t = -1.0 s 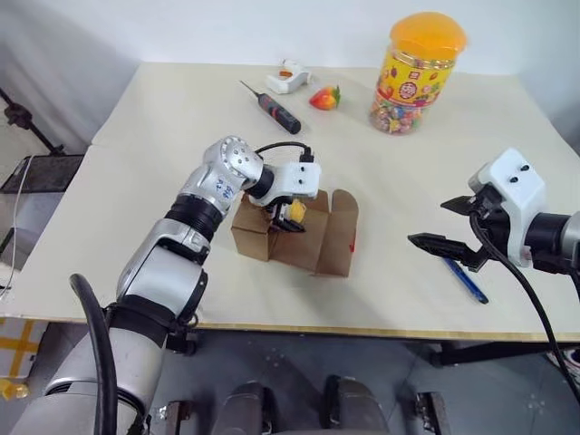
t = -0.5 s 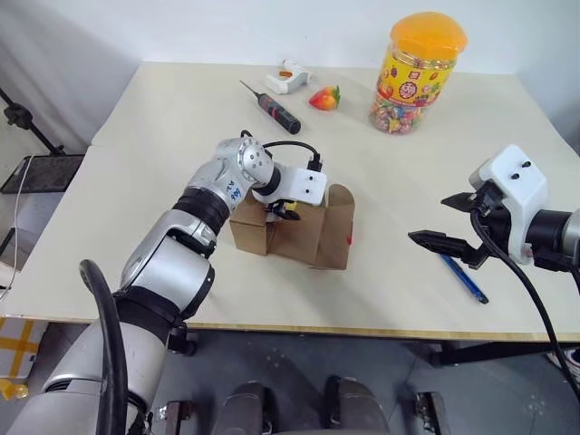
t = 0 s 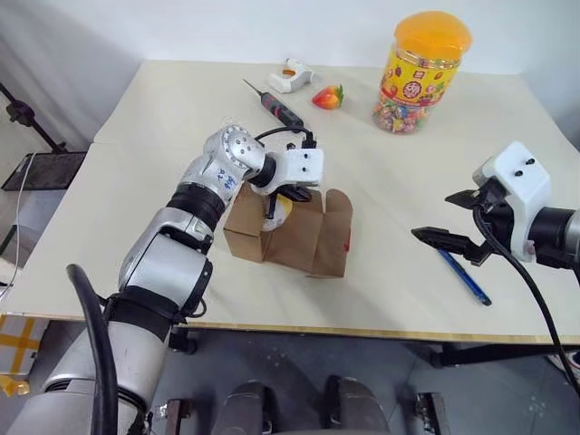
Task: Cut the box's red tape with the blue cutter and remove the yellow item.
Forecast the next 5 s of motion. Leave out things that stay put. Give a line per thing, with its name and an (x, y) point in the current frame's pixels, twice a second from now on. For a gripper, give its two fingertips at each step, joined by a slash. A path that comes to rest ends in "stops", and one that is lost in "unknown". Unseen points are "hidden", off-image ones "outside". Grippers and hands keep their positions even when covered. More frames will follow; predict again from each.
brown cardboard box: (285, 229) (289, 227) (281, 226) (273, 224) (272, 222) (279, 218) (312, 209) (337, 214) (336, 230) (342, 231) (350, 228)
yellow and white plush capsule: (275, 213) (282, 214) (274, 215) (267, 216) (263, 215) (263, 212) (279, 210) (300, 214) (305, 221) (309, 224) (309, 227)
left gripper: (312, 198)/(306, 185) (306, 172)/(300, 164) (280, 185)/(274, 177) (253, 198)/(249, 190) (242, 204)/(238, 196) (243, 206)/(239, 198) (259, 216)/(254, 209) (275, 227)/(271, 221) (281, 235)/(278, 229) (280, 227)/(273, 207) (284, 216)/(275, 176)
right gripper: (411, 231)/(444, 199) (385, 219)/(418, 190) (358, 223)/(380, 205) (332, 227)/(342, 219) (324, 223)/(330, 220) (330, 209)/(336, 204) (360, 187)/(366, 182) (380, 191)/(386, 186) (374, 217)/(379, 212) (363, 219)/(379, 206) (369, 211)/(401, 185)

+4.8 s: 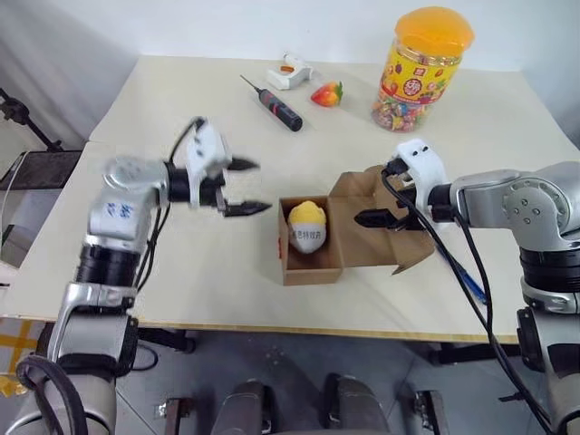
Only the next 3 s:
brown cardboard box: (346, 229) (355, 225) (360, 229) (361, 244) (363, 251) stops
yellow and white plush capsule: (307, 227) (311, 228) (315, 226) (314, 186) (216, 128) (197, 185) (218, 195)
left gripper: (273, 206)/(260, 165) (300, 232)/(297, 192) (319, 238)/(320, 207) (318, 186)/(313, 168) (225, 125)/(217, 110) (208, 191)/(194, 167) (179, 236)/(156, 202)
right gripper: (353, 218)/(384, 193) (391, 201)/(426, 173) (416, 198)/(449, 164) (417, 213)/(443, 167) (415, 219)/(434, 165) (412, 215)/(427, 166) (444, 252)/(457, 210)

